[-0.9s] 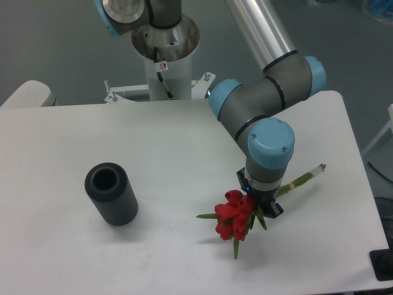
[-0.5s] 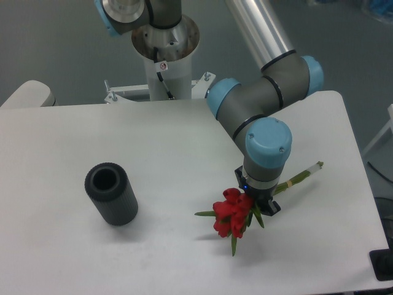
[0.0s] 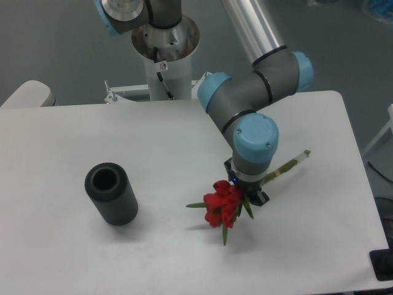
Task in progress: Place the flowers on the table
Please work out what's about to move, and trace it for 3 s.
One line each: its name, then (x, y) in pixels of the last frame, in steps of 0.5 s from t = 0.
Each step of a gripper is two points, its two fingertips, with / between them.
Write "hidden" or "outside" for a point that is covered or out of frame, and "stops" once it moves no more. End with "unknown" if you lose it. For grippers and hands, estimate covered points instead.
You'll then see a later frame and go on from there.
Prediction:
red tulip bouquet: (243, 195) (220, 182) (189, 184) (184, 187) (193, 195) (198, 201) (199, 202)
gripper: (243, 193)/(243, 193) (224, 177)/(224, 177) (188, 183)/(188, 183) (187, 189)/(181, 185) (202, 194)/(175, 179) (216, 198)/(188, 182) (247, 201)/(222, 180)

